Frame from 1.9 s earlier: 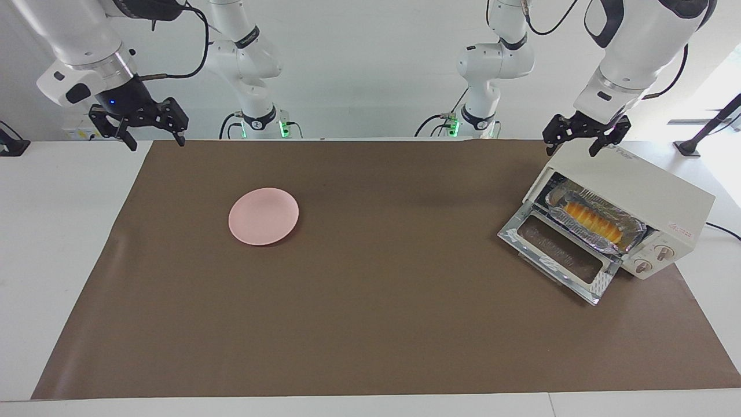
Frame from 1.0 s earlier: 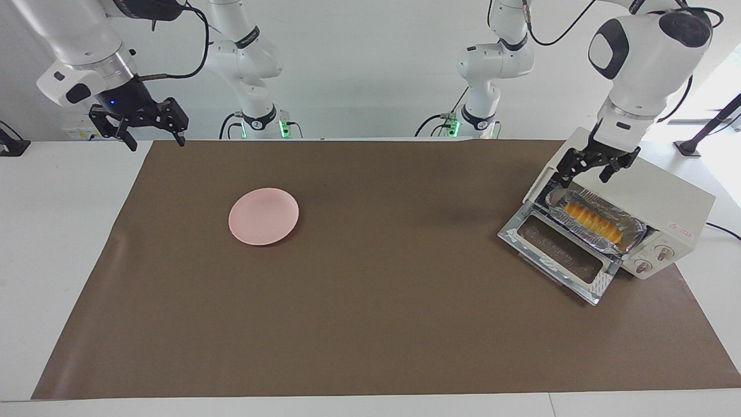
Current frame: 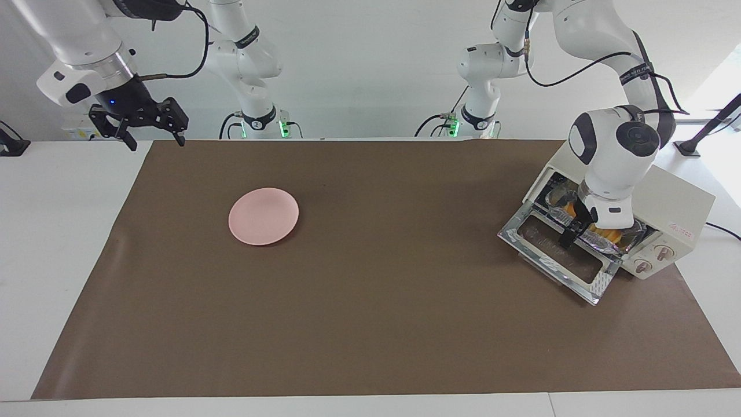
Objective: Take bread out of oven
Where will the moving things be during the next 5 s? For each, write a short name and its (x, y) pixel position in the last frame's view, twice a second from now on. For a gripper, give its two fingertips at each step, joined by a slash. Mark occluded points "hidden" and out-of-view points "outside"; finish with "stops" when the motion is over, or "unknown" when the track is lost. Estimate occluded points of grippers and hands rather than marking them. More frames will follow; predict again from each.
foil tray: (595, 218) (593, 221) (564, 244) (481, 245) (430, 241) (408, 239) stops
yellow ridged bread: (593, 221) (591, 226) (561, 250) (478, 251) (425, 247) (402, 246) stops
robot's left gripper: (567, 247)/(586, 226) (567, 250)/(578, 237) (543, 254)/(543, 253) (397, 234)/(397, 234) (384, 242)/(387, 242) (432, 241)/(464, 235) (541, 164)/(579, 158) (540, 145)/(577, 140) (539, 151)/(576, 148) (544, 147)/(581, 143) (544, 146)/(582, 142)
robot's right gripper: (136, 147)/(180, 143) (136, 147)/(180, 143) (136, 147)/(180, 143) (136, 147)/(180, 143) (136, 147)/(180, 143) (143, 139)/(186, 134) (145, 134)/(188, 129) (146, 134)/(188, 126) (224, 178)/(264, 176) (328, 222)/(361, 225) (365, 245)/(396, 251)

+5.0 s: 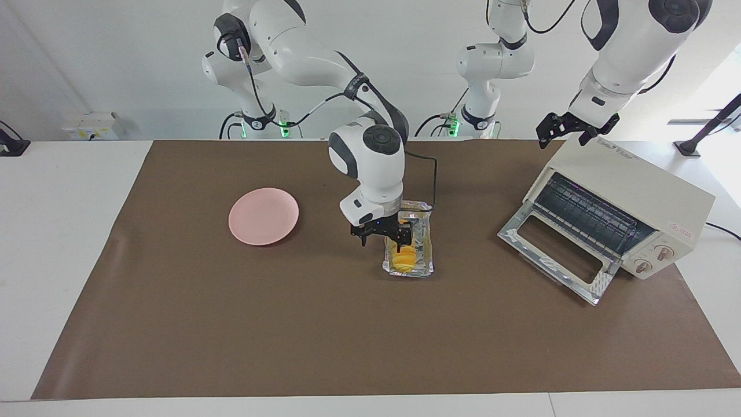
foil tray: (408, 239) (408, 239) (406, 240) (388, 247) (309, 273) (269, 285) stops
yellow ridged bread: (402, 246) (402, 246) (400, 246) (383, 253) (307, 280) (268, 292) stops
robot's right gripper: (365, 244)/(397, 250) (364, 247)/(392, 252) (375, 250)/(382, 251) (373, 256)/(374, 256) (280, 286)/(281, 286) (236, 304)/(237, 304) (240, 308)/(244, 307) (220, 290)/(254, 283) (250, 293)/(281, 286) (252, 298)/(279, 292) (264, 297)/(269, 296)

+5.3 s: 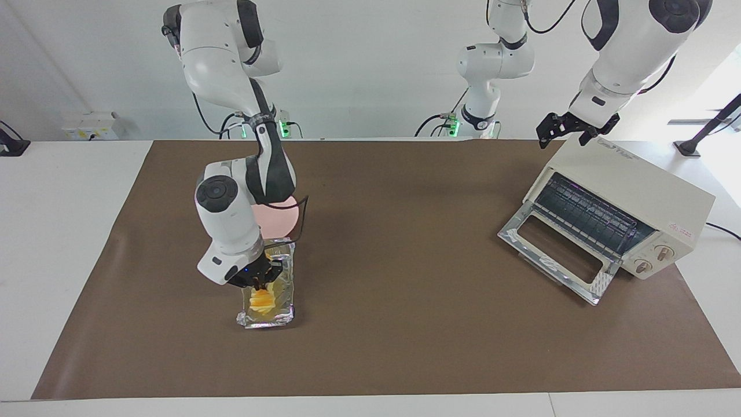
yellow ridged bread: (263, 284) (249, 245) (254, 221) (259, 214) stops
robot's right gripper: (259, 291)/(264, 290) (244, 247)/(247, 247) (253, 220)/(256, 220) (258, 218)/(260, 218) (259, 217)/(261, 217) (258, 217)/(265, 216) (246, 216)/(275, 212) (235, 209)/(269, 205) (187, 193)/(227, 187) (151, 164)/(195, 159) (147, 151)/(193, 145)

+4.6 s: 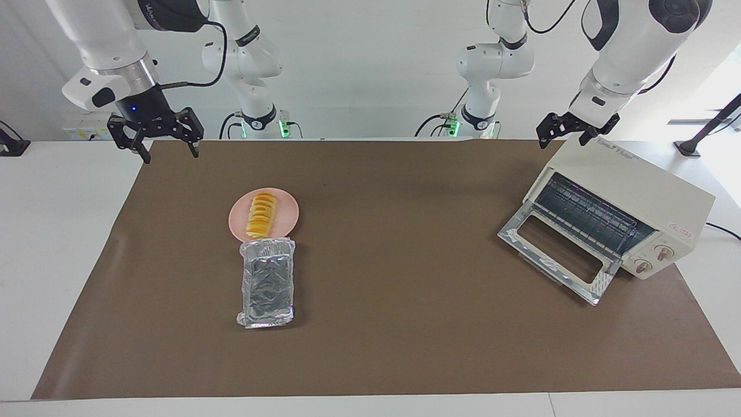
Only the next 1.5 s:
robot's right gripper: (150, 160)/(194, 155) (146, 145)/(192, 139) (149, 128)/(194, 122) (150, 131)/(194, 126)

